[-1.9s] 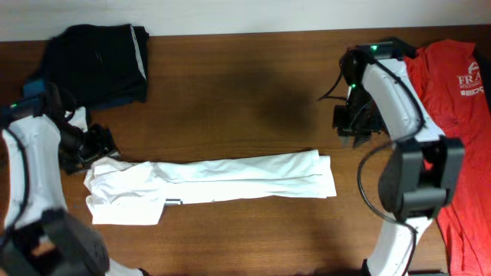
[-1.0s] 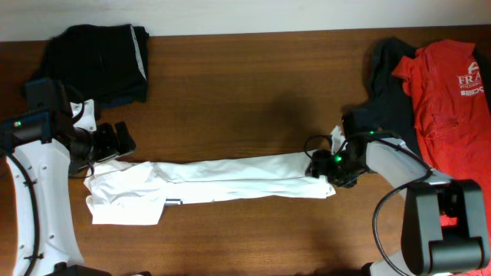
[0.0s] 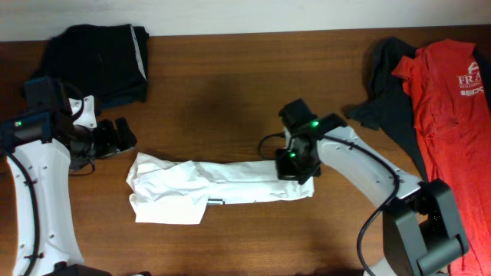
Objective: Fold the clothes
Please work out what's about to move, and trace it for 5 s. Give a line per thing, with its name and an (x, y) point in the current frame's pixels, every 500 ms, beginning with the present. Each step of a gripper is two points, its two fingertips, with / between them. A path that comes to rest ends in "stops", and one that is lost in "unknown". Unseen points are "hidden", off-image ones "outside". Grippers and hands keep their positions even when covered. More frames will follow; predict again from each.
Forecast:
white t-shirt: (212, 186) (206, 187) (204, 187) (204, 187) (204, 187) (204, 187) (204, 187) (213, 184) (222, 174) (233, 179) (236, 181)
robot's left gripper: (98, 155)/(136, 141) (105, 161)/(141, 146) (106, 162)/(142, 147) (106, 163)/(142, 149) (106, 164)/(142, 149) (98, 166)/(135, 151) (126, 194)/(153, 176) (152, 193)/(152, 193) (180, 157)/(180, 157) (243, 173)/(268, 177) (169, 144)/(203, 140)
robot's right gripper: (285, 178)/(285, 178) (241, 181)/(244, 180) (255, 168)/(281, 165) (214, 189)/(236, 185) (240, 188)/(240, 188) (246, 152)/(278, 150) (289, 138)/(324, 139) (286, 138)/(321, 139) (274, 153)/(306, 152) (280, 154)/(313, 156) (253, 173)/(280, 167)

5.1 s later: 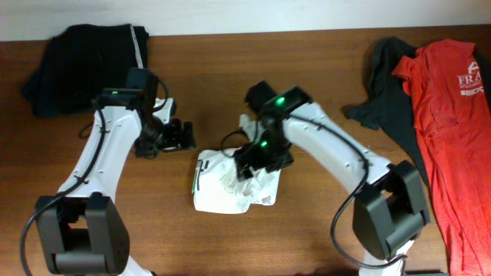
white t-shirt: (236, 181) (236, 181) (244, 180) (274, 175) (276, 173) (277, 172) (277, 172) (239, 140) (165, 81) (105, 52) (78, 50)
robot's left gripper: (161, 152)/(195, 146) (156, 156)/(190, 150) (156, 157)/(190, 151) (156, 157)/(190, 151) (158, 166)/(192, 160) (218, 167)/(245, 167) (245, 177)/(258, 172) (224, 159)/(225, 159) (148, 71)/(150, 72) (68, 52)/(70, 52) (38, 61)/(61, 47)
robot's right gripper: (237, 181)/(264, 172) (235, 184)/(260, 180) (271, 169)/(271, 169) (301, 150)/(337, 150) (289, 150)/(320, 150) (355, 118)/(389, 132) stops

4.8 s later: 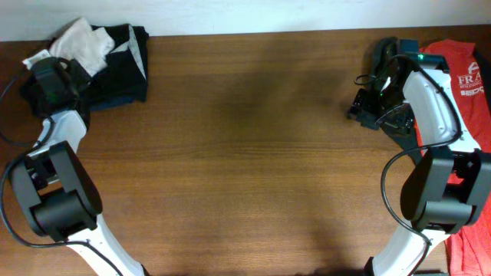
robot's left gripper: (43, 80)/(71, 63) (63, 45)/(63, 45) (119, 41)/(119, 41) (75, 78)/(110, 71) (75, 128)/(122, 120) (114, 234)/(171, 250) (124, 183)/(177, 208) (117, 173)/(158, 169) (127, 176)/(168, 175) stops
robot's right gripper: (354, 117)/(388, 132) (354, 117)/(388, 132) (354, 117)/(388, 132) (354, 117)/(388, 132) (354, 117)/(388, 132) (355, 117)/(388, 132) (355, 117)/(388, 132) (355, 117)/(388, 132) (355, 117)/(388, 132) (371, 88)/(414, 105) (344, 164)/(383, 159)

